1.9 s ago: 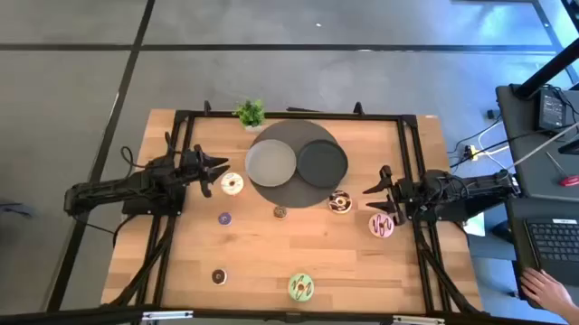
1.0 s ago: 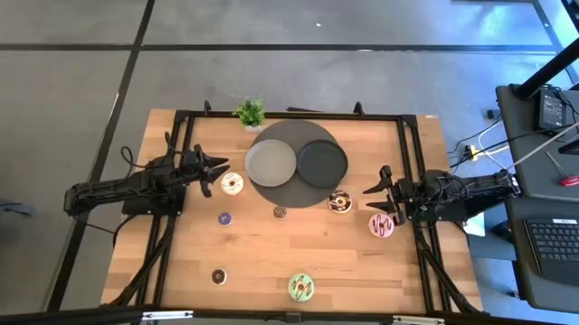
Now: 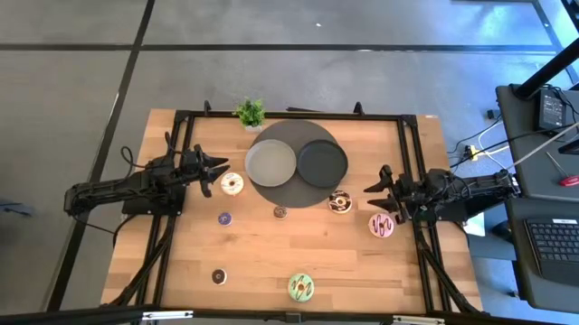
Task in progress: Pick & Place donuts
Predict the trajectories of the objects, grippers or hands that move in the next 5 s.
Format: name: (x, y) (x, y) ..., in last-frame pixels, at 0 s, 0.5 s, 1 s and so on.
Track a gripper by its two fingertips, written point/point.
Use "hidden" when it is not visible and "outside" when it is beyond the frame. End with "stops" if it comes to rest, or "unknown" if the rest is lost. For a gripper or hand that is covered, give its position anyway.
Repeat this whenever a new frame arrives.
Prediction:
pink striped donut: (381, 226) (381, 226) (381, 226) (381, 226) (381, 226) (382, 226) (365, 200) (336, 157) (322, 149) stops
robot's right gripper: (367, 201)/(364, 191) (367, 183)/(366, 173) (360, 169)/(365, 163) (369, 213)/(377, 208) (384, 223)/(393, 219) (386, 225)/(391, 223) (368, 212)/(369, 211) (338, 151)/(339, 150) (325, 146)/(326, 144) stops

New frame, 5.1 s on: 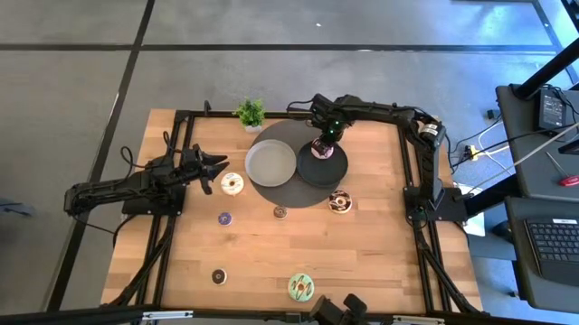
large chocolate drizzled donut: (339, 201) (339, 201) (339, 201) (339, 201) (339, 201) (339, 201) (341, 201) (337, 203) (332, 168) stops
robot's right gripper: (325, 147)/(327, 145) (324, 147)/(328, 144) (323, 145)/(327, 141) (323, 145)/(329, 139) (331, 167)/(337, 159) (343, 202)/(350, 196) (345, 201)/(350, 197) (342, 201)/(343, 200) (341, 168)/(342, 167) stops

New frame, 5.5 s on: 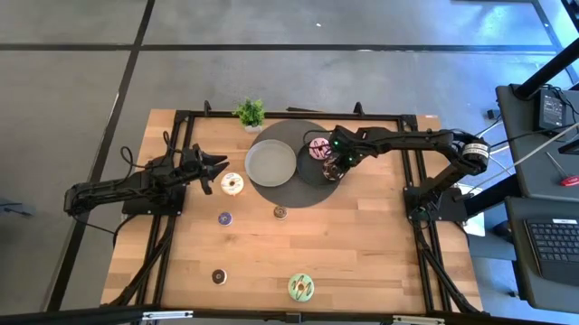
white sprinkled donut: (232, 183) (232, 183) (232, 183) (232, 183) (232, 183) (232, 183) (233, 184) (233, 183) (246, 169) (269, 148) (278, 139)
robot's left gripper: (227, 158)/(229, 163) (227, 160)/(228, 164) (231, 170)/(233, 174) (236, 172)/(238, 177) (233, 173)/(238, 180) (218, 176)/(226, 180) (222, 182)/(230, 184) (225, 183)/(230, 184) (248, 157)/(248, 157) (270, 141)/(271, 141) (273, 139)/(273, 139)
robot's right gripper: (337, 167)/(341, 163) (338, 156)/(343, 151) (338, 150)/(343, 146) (337, 149)/(342, 145) (335, 149)/(341, 144) (333, 147)/(338, 143) (333, 147)/(338, 143) (333, 147)/(338, 143) (303, 158)/(305, 151) (292, 157)/(294, 149) (288, 157)/(292, 146)

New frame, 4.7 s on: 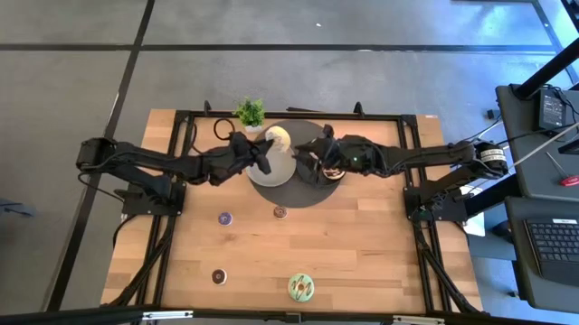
white sprinkled donut: (278, 139) (279, 139) (281, 137) (282, 138) (283, 139) (295, 146) (310, 163) stops
robot's left gripper: (273, 139)/(273, 139) (273, 139)/(274, 139) (278, 144)/(278, 144) (277, 143)/(278, 144) (277, 143)/(278, 144) (259, 137)/(265, 142) (255, 139)/(259, 144) (256, 143)/(260, 147) (256, 143)/(260, 147) (256, 145)/(261, 150) (254, 149)/(259, 153)
robot's right gripper: (292, 157)/(294, 149) (286, 158)/(290, 146) (287, 147)/(293, 135) (287, 146)/(292, 138) (288, 144)/(291, 139) (301, 150)/(303, 145) (314, 167)/(316, 164) (314, 170)/(317, 167) (314, 169)/(318, 163) (320, 165)/(328, 155) (322, 158)/(330, 146)

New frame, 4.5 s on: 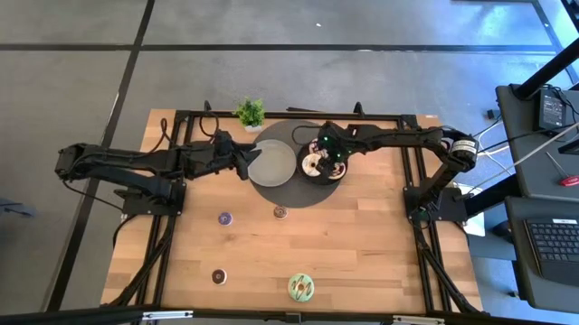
small purple donut: (224, 218) (224, 218) (224, 218) (224, 218) (224, 218) (224, 218) (224, 218) (229, 215) (237, 208) (245, 202) (260, 165)
robot's left gripper: (256, 145)/(261, 150) (254, 149)/(259, 153) (254, 149)/(259, 153) (254, 149)/(259, 153) (255, 151)/(260, 156) (243, 180)/(246, 187) (225, 203)/(228, 210) (221, 211)/(226, 217) (222, 213)/(225, 217) (244, 197)/(244, 197) (258, 158)/(258, 158)
robot's right gripper: (320, 165)/(328, 155) (322, 158)/(330, 146) (322, 159)/(330, 147) (321, 163)/(329, 152) (321, 155)/(330, 143) stops

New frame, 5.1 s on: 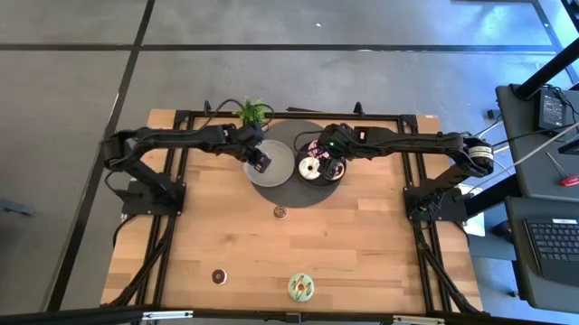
small brown striped donut: (280, 212) (280, 212) (280, 212) (280, 212) (280, 212) (280, 212) (280, 212) (280, 212) (281, 206) (280, 183) (275, 164)
robot's left gripper: (260, 158)/(260, 158) (260, 160)/(261, 161) (261, 158)/(262, 158) (258, 154)/(264, 157) (273, 175)/(275, 182) (279, 199)/(280, 206) (280, 204)/(281, 211) (280, 204)/(281, 211) (280, 206)/(280, 209) (279, 169)/(280, 170) (275, 161)/(275, 161)

